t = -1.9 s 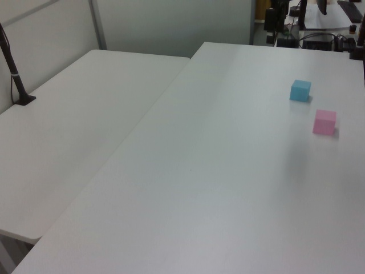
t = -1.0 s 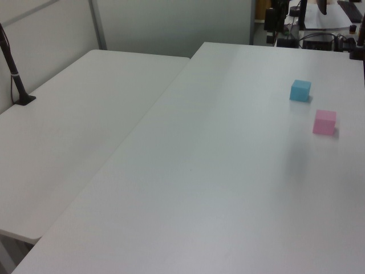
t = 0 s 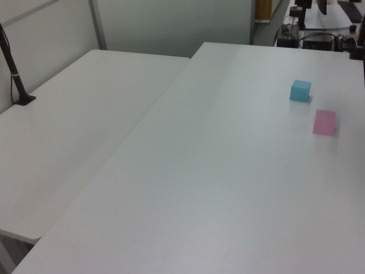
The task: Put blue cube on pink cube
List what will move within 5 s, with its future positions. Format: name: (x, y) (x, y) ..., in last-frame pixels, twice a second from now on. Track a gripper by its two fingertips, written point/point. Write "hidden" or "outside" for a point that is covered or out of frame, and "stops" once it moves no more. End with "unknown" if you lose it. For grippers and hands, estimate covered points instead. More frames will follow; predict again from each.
blue cube: (300, 91) (300, 91) (300, 91) (300, 91) (300, 91) (299, 88) (300, 64) (299, 25) (281, 28) (306, 37) (320, 58)
gripper: (308, 9)/(300, 18) (320, 16)/(313, 24) (313, 67)/(308, 78) (312, 77)/(306, 88) (306, 83)/(300, 94) (302, 90)/(298, 97) (303, 67)/(299, 74) (302, 24)/(298, 30) (283, 30)/(278, 37) (305, 39)/(302, 46) (333, 52)/(332, 59)

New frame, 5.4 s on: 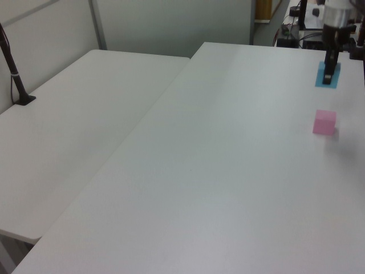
blue cube: (328, 75) (328, 96) (330, 102) (330, 104) (330, 104) (329, 106) stops
gripper: (328, 75)/(327, 83) (327, 99)/(326, 108) (331, 101)/(330, 110) (330, 103)/(329, 112) (330, 103)/(329, 112) (329, 104)/(328, 113) (329, 98)/(327, 113) (333, 70)/(330, 83) (334, 14)/(330, 25) (308, 16)/(304, 27) (280, 33)/(273, 44)

